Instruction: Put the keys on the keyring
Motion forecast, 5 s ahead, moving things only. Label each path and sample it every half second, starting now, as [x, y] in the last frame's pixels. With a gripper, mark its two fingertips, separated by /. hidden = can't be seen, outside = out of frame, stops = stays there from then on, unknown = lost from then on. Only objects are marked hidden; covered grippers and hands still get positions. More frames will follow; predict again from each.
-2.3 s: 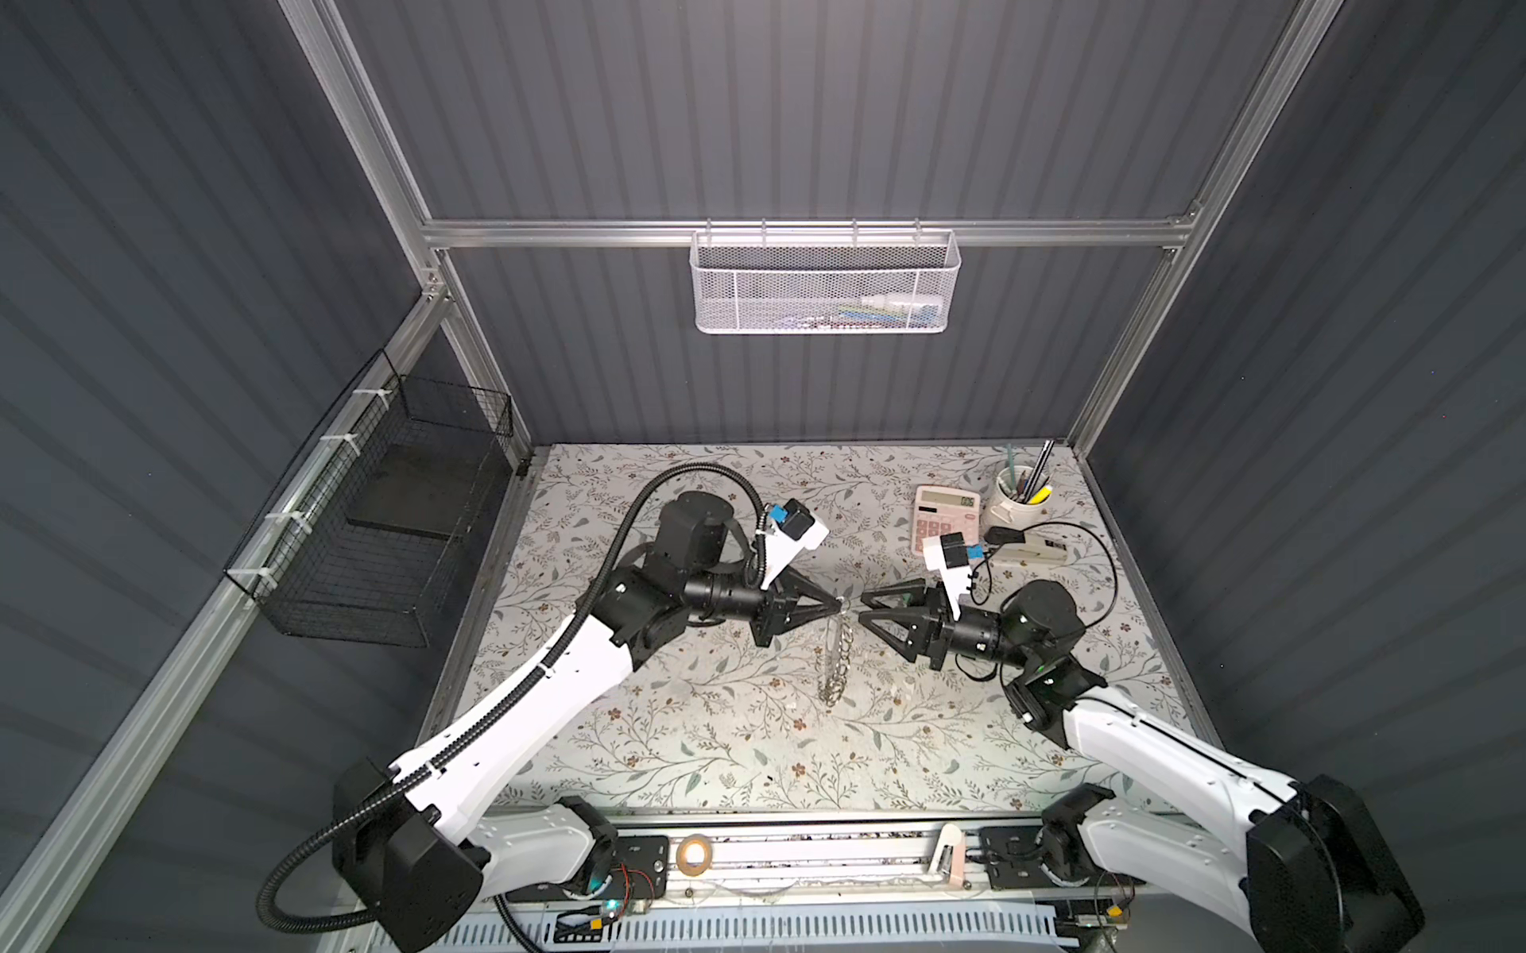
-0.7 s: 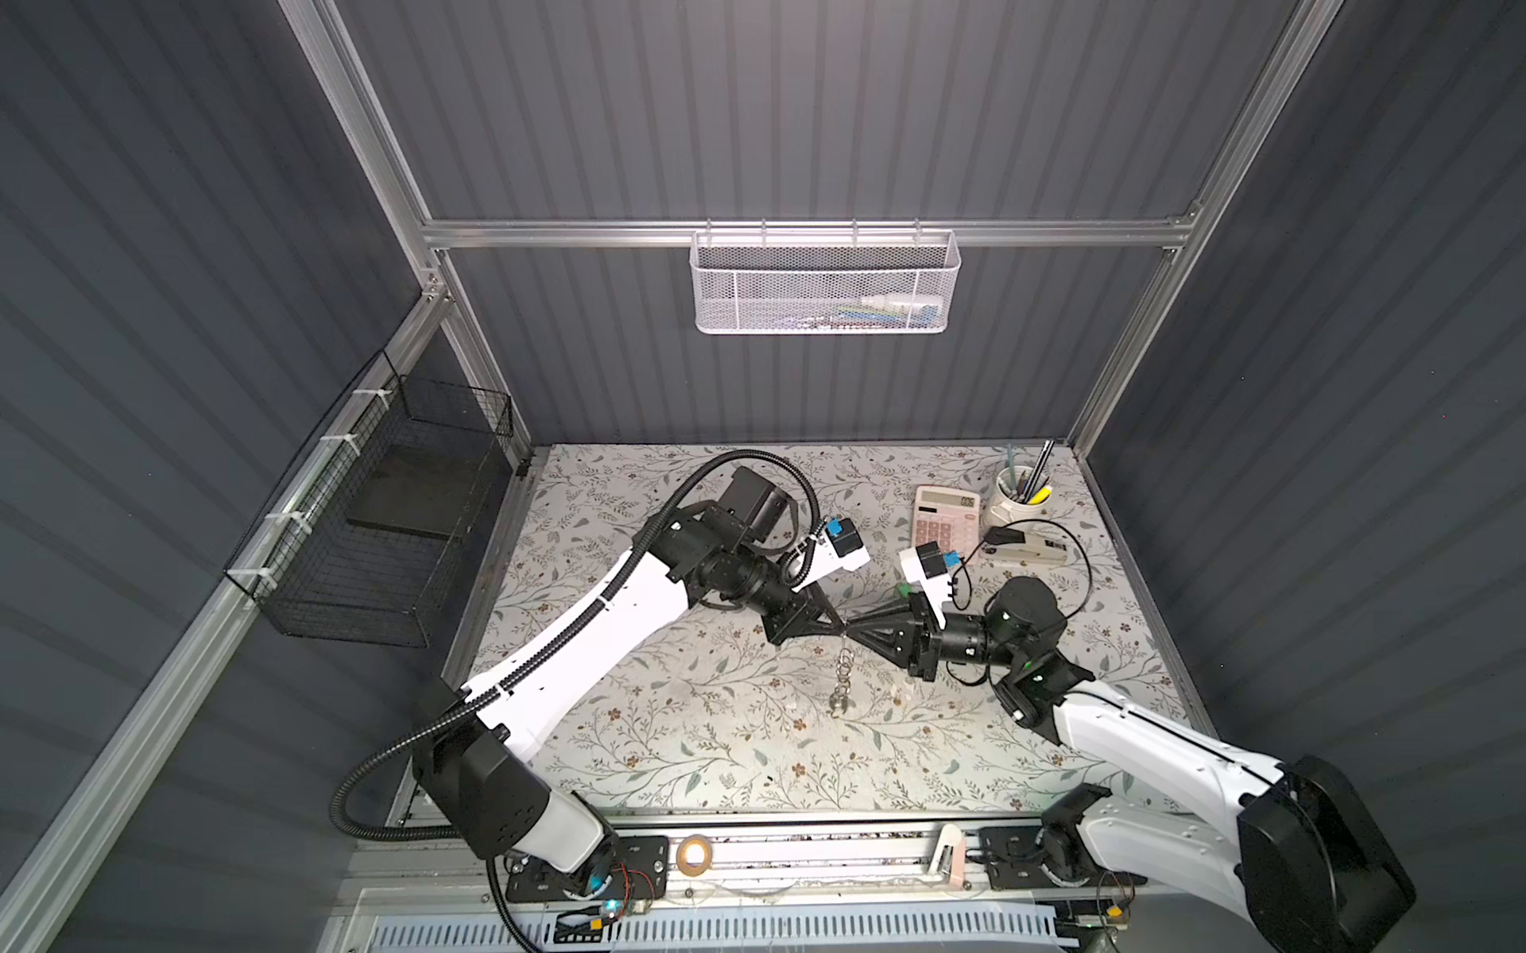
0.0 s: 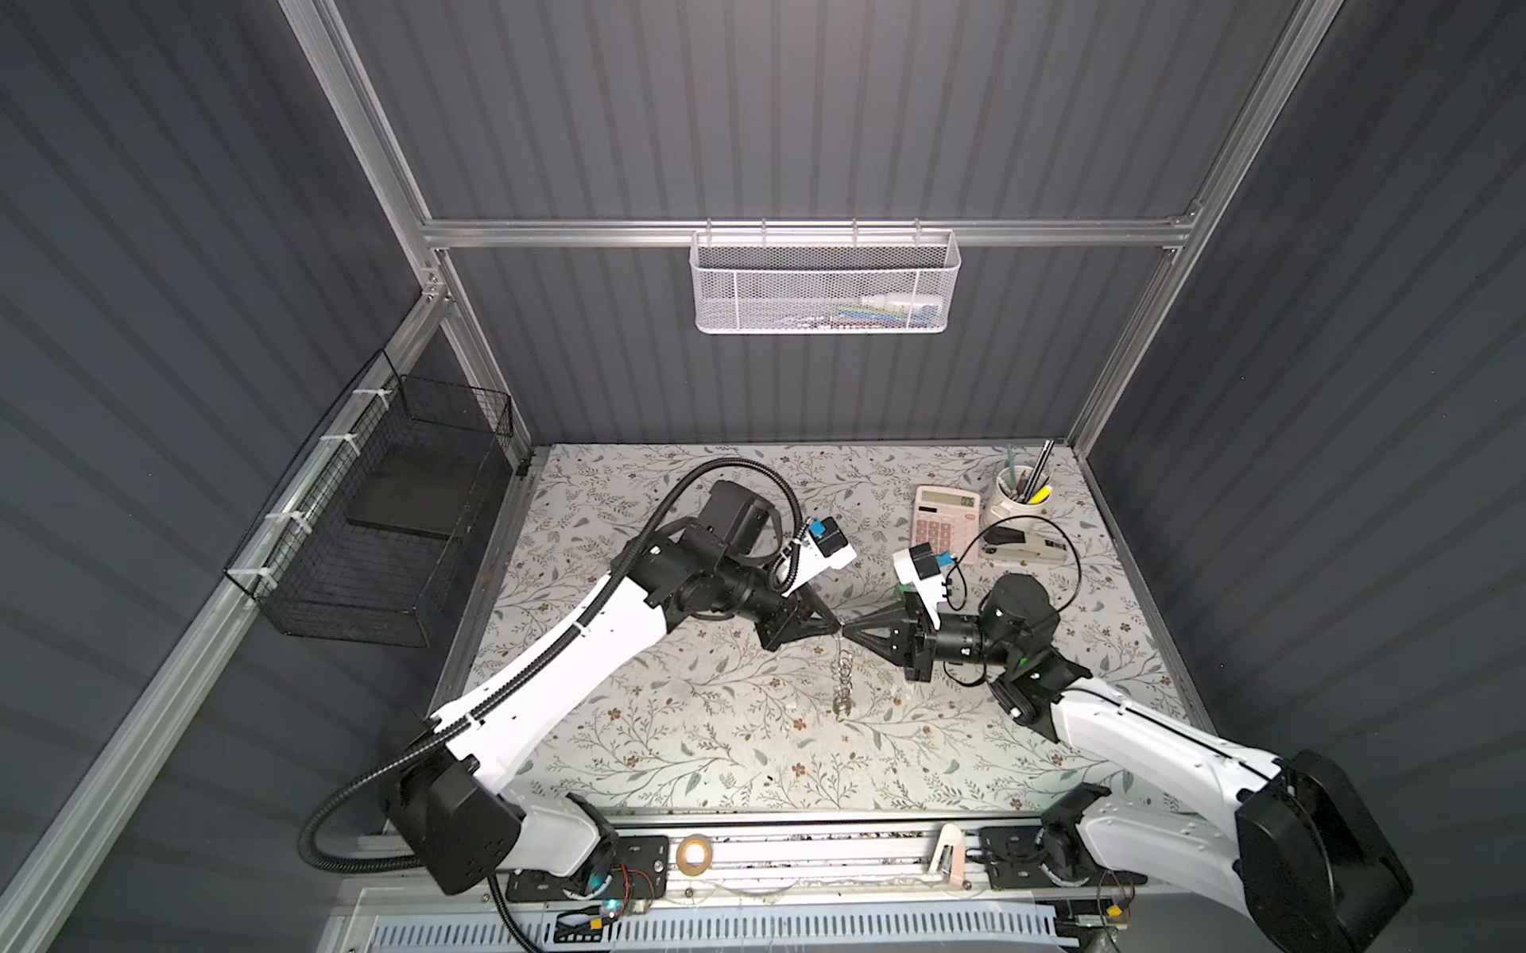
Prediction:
robot's left gripper: [834, 623]/[837, 628] [801, 600]/[811, 619] [826, 619]/[832, 637] [839, 634]/[843, 643] [841, 632]/[843, 638] stops
robot's right gripper: [844, 629]/[844, 629] [847, 626]/[847, 625] [847, 624]/[847, 623] [846, 624]/[846, 623] [846, 625]/[846, 624] [846, 625]/[846, 624] [845, 624]/[845, 624] [845, 622]/[845, 621] [858, 615]/[859, 603] stops

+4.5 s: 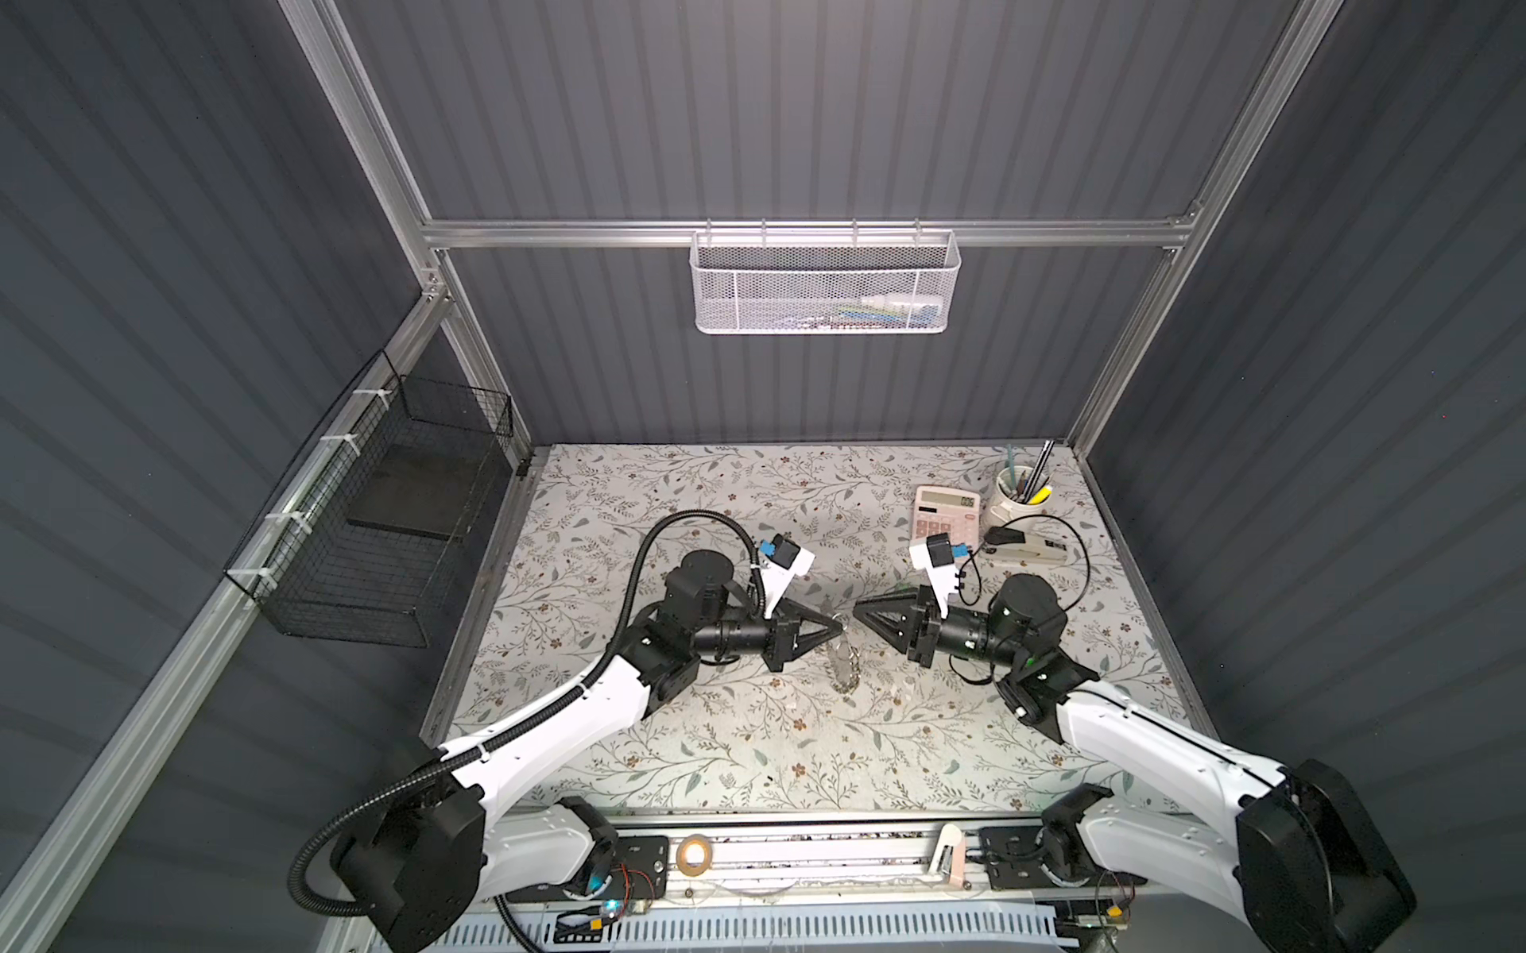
robot's right gripper: [854, 611]/[856, 605] [855, 607]/[858, 601] [869, 587]/[874, 582] [862, 593]/[874, 587] [853, 593]/[861, 588] [865, 586]/[877, 582] [897, 592]/[917, 593] [910, 588]/[923, 589] [905, 585]/[915, 585] stops

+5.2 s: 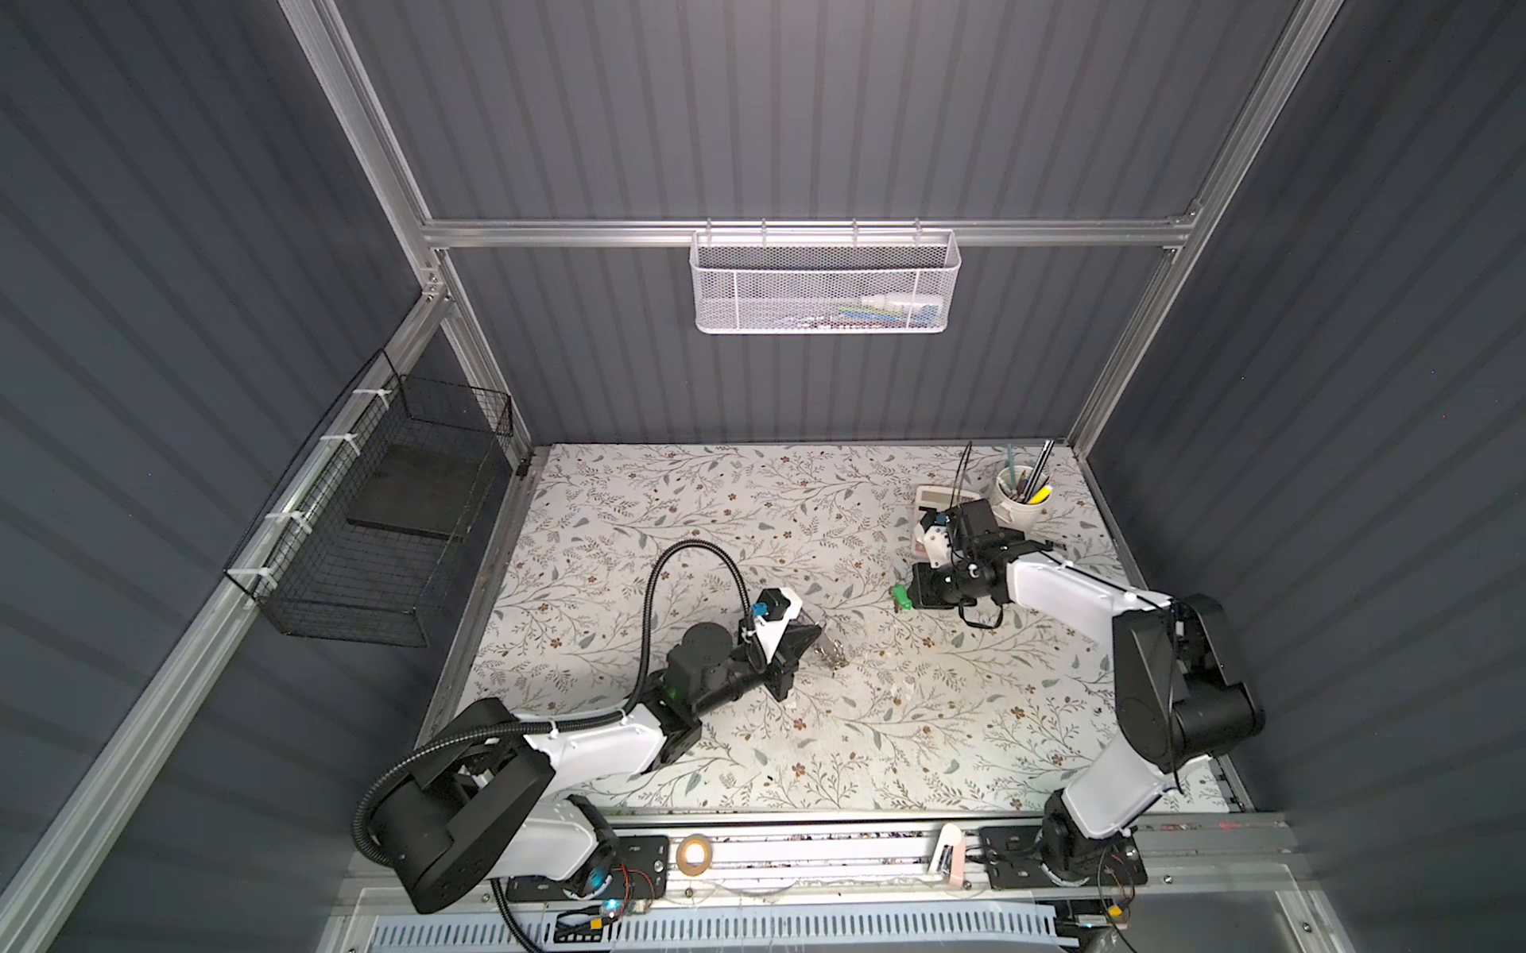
robot's right gripper: [909, 595]/[910, 595] [896, 565]/[912, 568] [891, 562]/[905, 567] [893, 570]/[910, 575] [894, 574]/[905, 578] [893, 576]/[897, 578] [906, 586]/[911, 588] [888, 589]/[907, 589] [896, 592]/[914, 590] stops

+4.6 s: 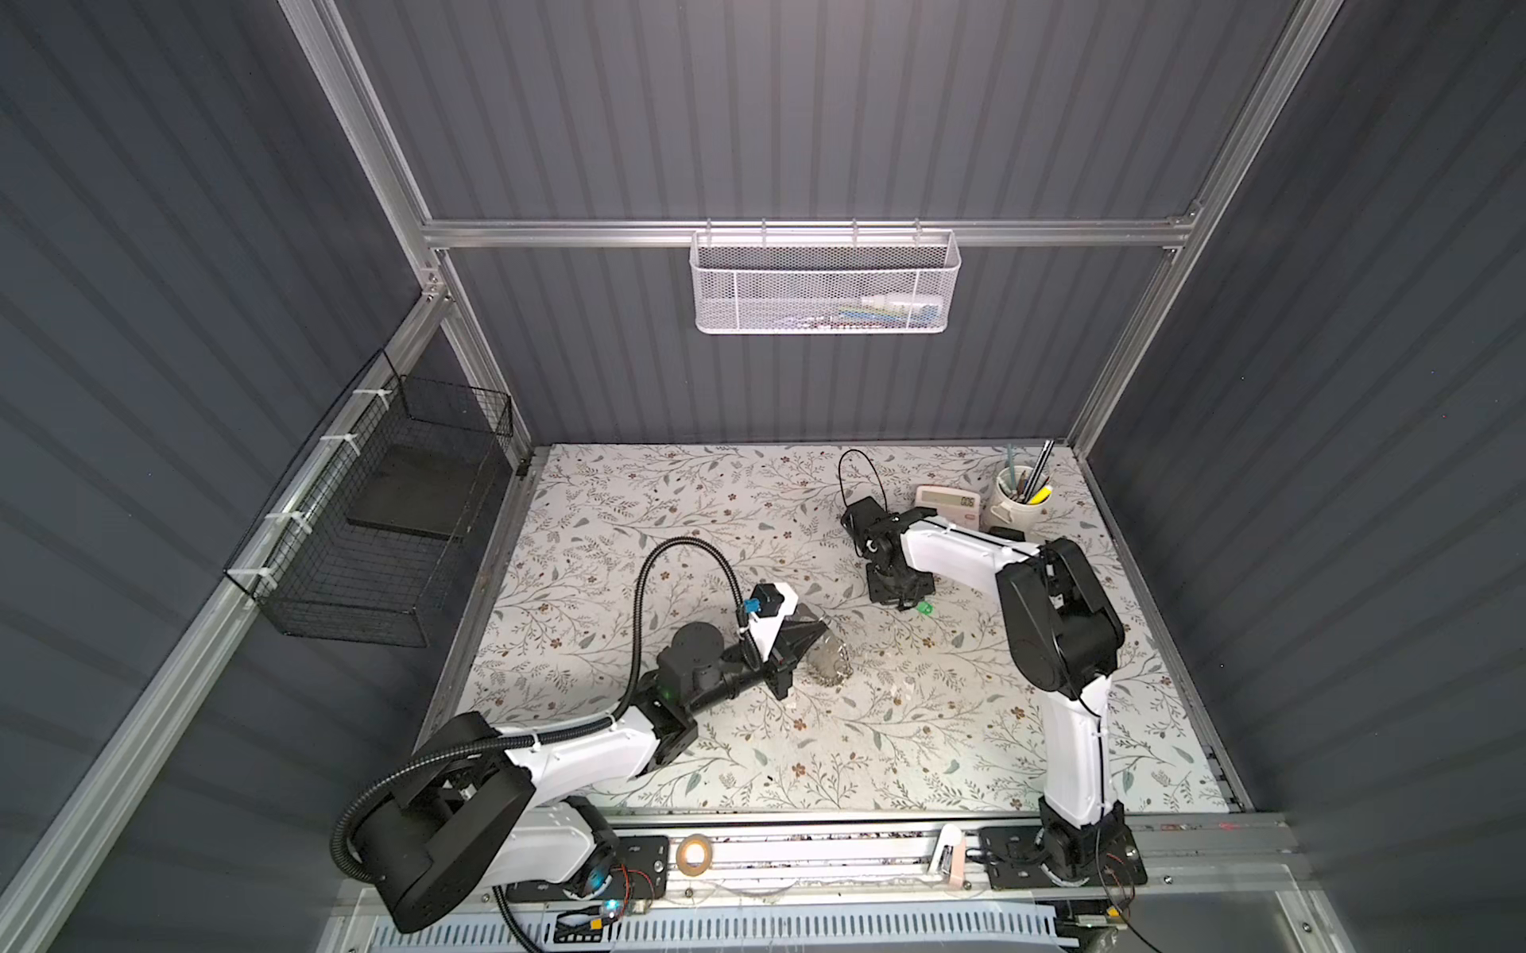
key with green tag: [920, 608] [920, 608] [921, 608] [923, 608] [924, 609] [925, 610] hidden hidden [866, 598] [862, 598] [853, 604]
robot's right gripper: [899, 594]/[911, 592] [900, 595]/[915, 592] [902, 606]/[919, 600] [902, 598]/[916, 592] [905, 594]/[913, 591] [912, 589]/[913, 588] [908, 576]/[909, 576] [879, 577]/[880, 577] [862, 594]/[861, 593] [856, 595]/[856, 595] [840, 606]/[840, 605]

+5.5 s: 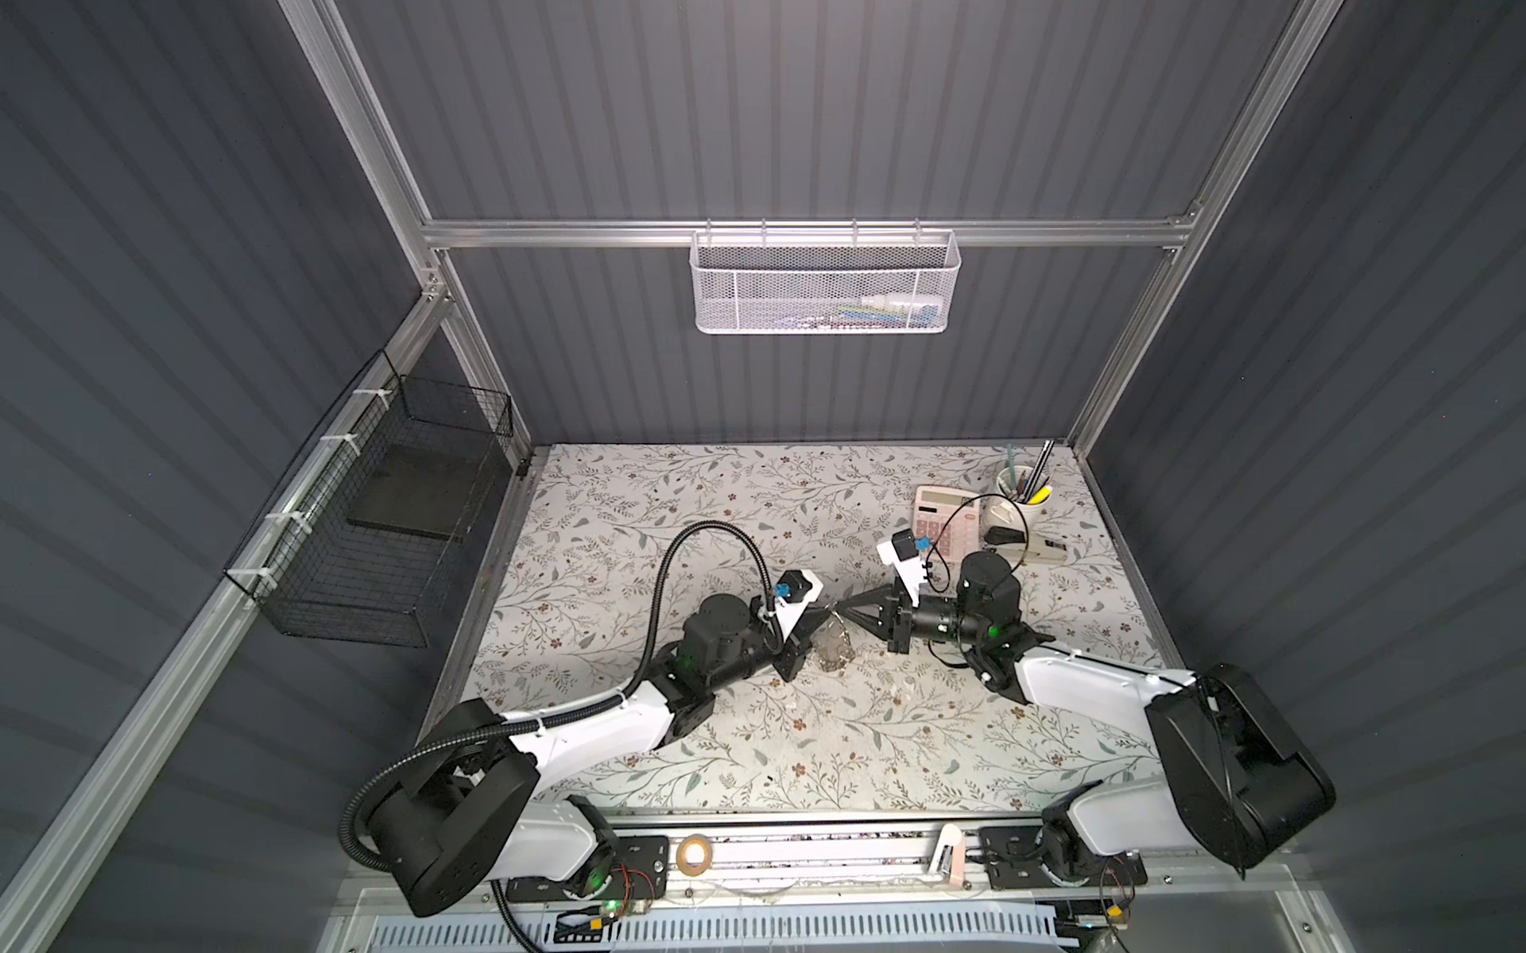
metal keyring plate with rings: [832, 641] [832, 641] [836, 636] [840, 631] [844, 626] [847, 622] [853, 624] [859, 624] [861, 623] [864, 632] [866, 644]
robot's left gripper: [829, 614]/[830, 614] [829, 613]/[829, 613] [828, 606]/[828, 607] [832, 595]/[832, 595] [839, 592]/[839, 592] [845, 584]/[845, 584] [848, 584]/[849, 584] [850, 574]/[850, 574] [869, 589]/[869, 589] stops
robot's right gripper: [837, 607]/[837, 606] [838, 607]/[838, 606] [837, 601]/[837, 601] [844, 591]/[844, 591] [853, 589]/[853, 588] [862, 584]/[862, 583] [863, 584]/[864, 582] [888, 572]/[898, 565] [889, 589]/[903, 571] stops

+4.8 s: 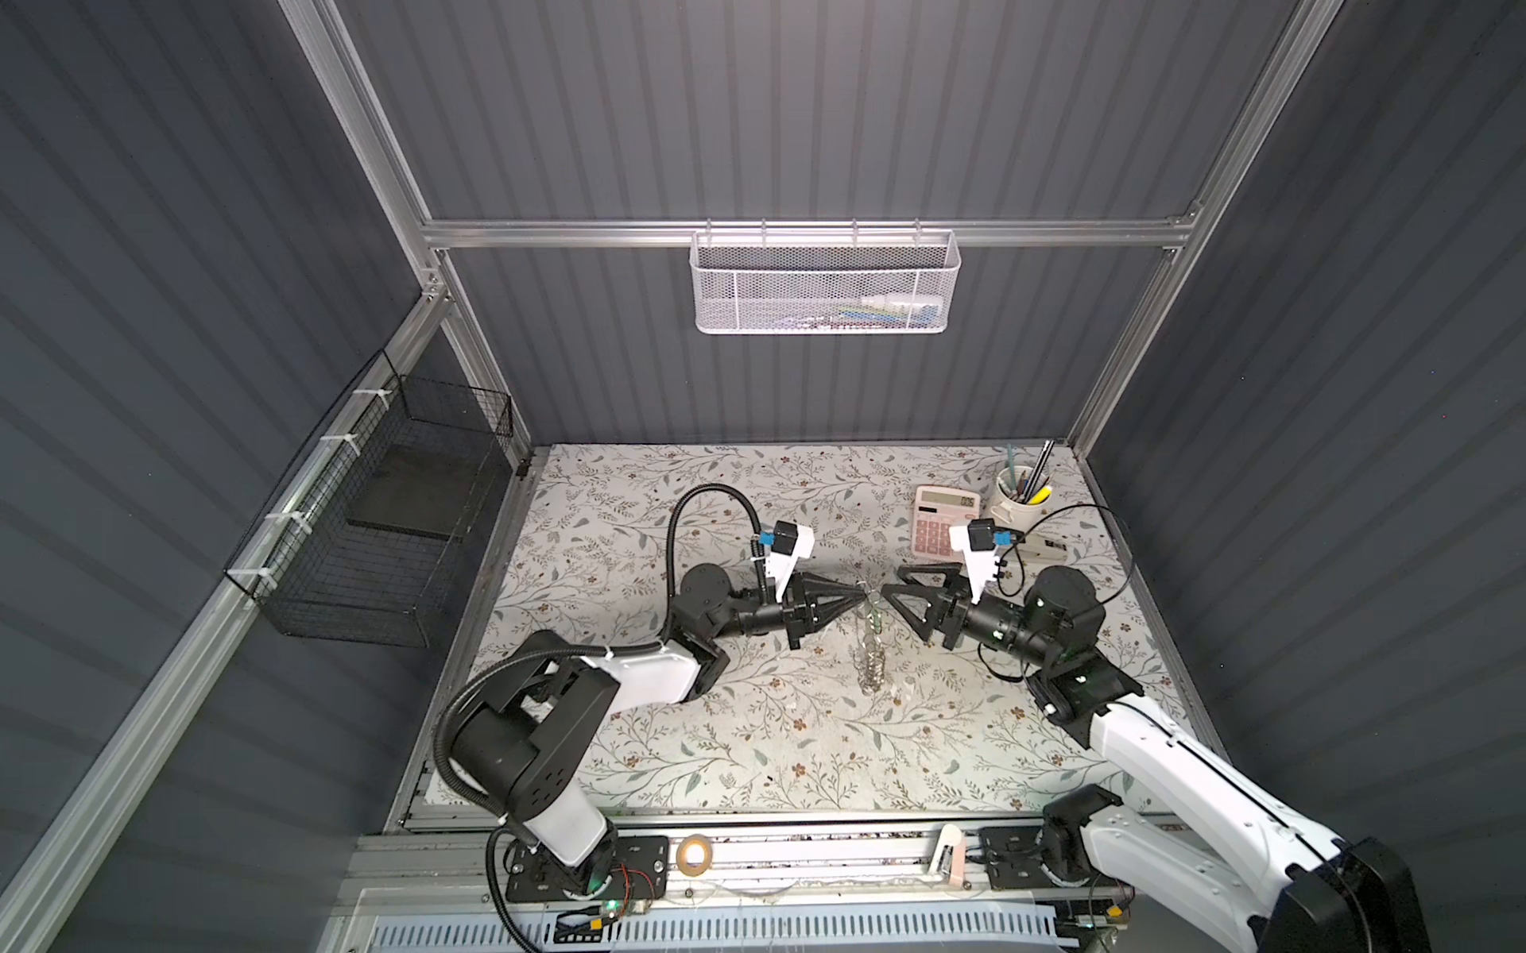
robot's left gripper: [863, 594]/[863, 595] [856, 602]/[856, 602] [855, 608]/[855, 608] [857, 606]/[857, 606] [861, 608]/[861, 608] [860, 608]/[860, 608] [855, 605]/[859, 613] [844, 597]/[851, 611] [832, 571]/[843, 598] [843, 581]/[846, 600] [846, 598]/[848, 615]
robot's right gripper: [883, 588]/[899, 570] [885, 590]/[899, 572] [872, 604]/[878, 591] [864, 608]/[867, 598] [863, 604]/[863, 601] [862, 602]/[863, 602] [861, 606]/[861, 605] stops

